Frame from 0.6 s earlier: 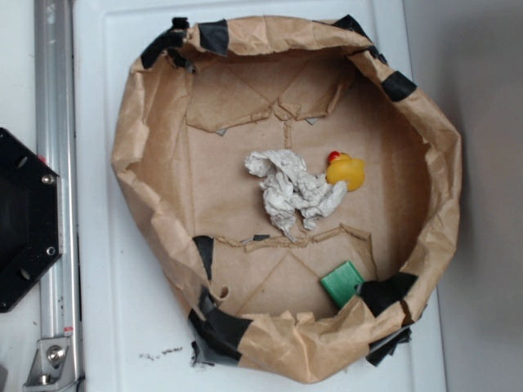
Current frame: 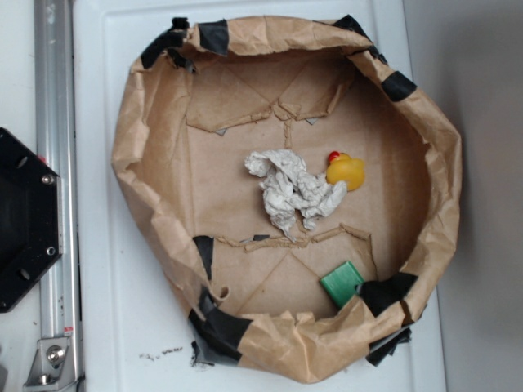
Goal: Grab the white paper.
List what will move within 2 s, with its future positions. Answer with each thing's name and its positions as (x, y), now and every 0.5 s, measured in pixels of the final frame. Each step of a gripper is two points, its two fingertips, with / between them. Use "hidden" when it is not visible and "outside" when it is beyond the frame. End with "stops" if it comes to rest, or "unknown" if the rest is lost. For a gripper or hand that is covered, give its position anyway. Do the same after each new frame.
crumpled white paper: (293, 191) (293, 191) (293, 191) (278, 201) (270, 207)
robot's right gripper: outside (166, 97)/(192, 203) (277, 129)/(295, 208) (292, 181)/(301, 236) (269, 163)/(276, 197)

